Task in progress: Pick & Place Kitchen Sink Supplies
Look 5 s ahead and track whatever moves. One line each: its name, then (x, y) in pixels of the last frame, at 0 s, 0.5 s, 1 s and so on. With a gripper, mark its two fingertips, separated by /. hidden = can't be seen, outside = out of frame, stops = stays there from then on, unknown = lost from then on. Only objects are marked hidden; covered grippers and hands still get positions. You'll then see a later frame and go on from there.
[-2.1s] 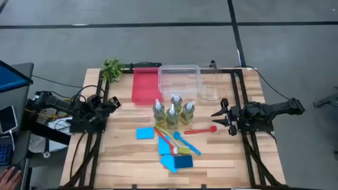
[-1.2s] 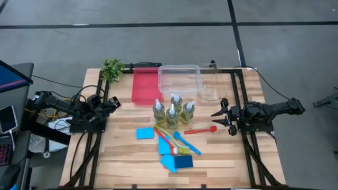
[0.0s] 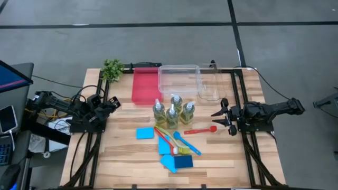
left gripper: (116, 98)/(120, 105) (115, 97)/(120, 104) (115, 94)/(122, 98) (128, 101)/(130, 104) (141, 107)/(140, 112) (144, 106)/(143, 110) (146, 105)/(146, 109) (144, 104)/(145, 109) stops
right gripper: (211, 116)/(212, 121) (211, 116)/(212, 121) (211, 107)/(210, 112) (219, 99)/(217, 103) (226, 96)/(223, 97) (218, 103)/(218, 107) (211, 111)/(212, 116) (203, 112)/(204, 117) (196, 112)/(196, 117) (191, 111)/(191, 117) (192, 109)/(191, 118)

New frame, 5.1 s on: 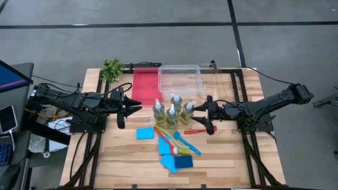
yellow soap pump bottle: (187, 113) (187, 113) (187, 113) (187, 114) (187, 115) (187, 113) (190, 98) (193, 83) (194, 70) (189, 61) (176, 68)
right gripper: (192, 109)/(191, 118) (192, 106)/(189, 114) (192, 103)/(186, 110) (191, 104)/(185, 110) (190, 105)/(184, 110) (190, 103)/(184, 107) (195, 88)/(188, 91) (200, 73)/(192, 76) (200, 58)/(192, 61) (191, 49)/(184, 50) (176, 55)/(169, 57)

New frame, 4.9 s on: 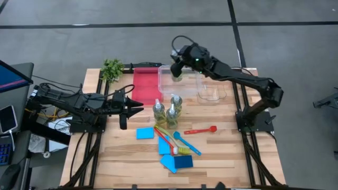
yellow soap pump bottle: (177, 66) (173, 72) (171, 76) (173, 77) (173, 77) (174, 77) stops
right gripper: (177, 53)/(170, 55) (171, 60)/(165, 62) (167, 63)/(162, 66) (169, 65)/(163, 68) (170, 66)/(164, 69) (173, 66)/(165, 70) (179, 65)/(167, 73) (182, 66)/(169, 74) (184, 66)/(171, 74) (190, 73)/(181, 81) (197, 81)/(193, 89)

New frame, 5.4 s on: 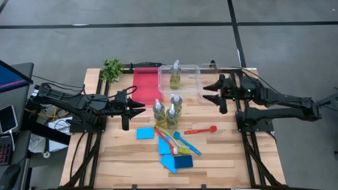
yellow soap pump bottle: (176, 106) (176, 106) (176, 106) (176, 106) (176, 106) (176, 106) (176, 106) (177, 106) (178, 107) (181, 103) (186, 93)
right gripper: (203, 88)/(202, 96) (195, 91)/(194, 99) (187, 93)/(186, 102) (180, 95)/(179, 104) (178, 95)/(177, 103) (177, 94)/(175, 102) (177, 94)/(174, 101) (179, 94)/(175, 100) (180, 94)/(176, 99) (186, 90)/(181, 94) (195, 81)/(189, 85)

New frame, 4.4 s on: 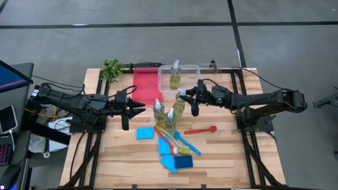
yellow soap pump bottle: (180, 105) (185, 96) (189, 85) (189, 78) (189, 70) (186, 71) (183, 75) (184, 76) stops
right gripper: (184, 92)/(179, 96) (194, 83)/(188, 87) (199, 74)/(192, 79) (197, 66)/(190, 70) (194, 59)/(187, 62) (189, 60)/(182, 64) (185, 63)/(179, 67) (187, 64)/(180, 69) (190, 64)/(180, 70) (193, 67)/(183, 76) (194, 76)/(186, 85)

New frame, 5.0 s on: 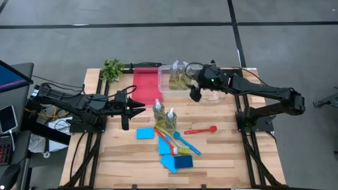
yellow soap pump bottle: (171, 121) (171, 121) (171, 121) (171, 121) (171, 121) (170, 121) (170, 121) (171, 124) (174, 118) (177, 109) (179, 100)
left gripper: (146, 105)/(146, 110) (146, 105)/(146, 110) (146, 105)/(146, 110) (145, 107)/(146, 111) (144, 113)/(144, 118) stops
right gripper: (194, 76)/(186, 85) (189, 97)/(190, 108) (181, 106)/(182, 116) (174, 113)/(175, 123) (170, 112)/(168, 122) (167, 111)/(164, 121) (167, 111)/(164, 119) (170, 109)/(165, 116) (173, 106)/(168, 112) (179, 96)/(174, 101) (185, 86)/(179, 90)

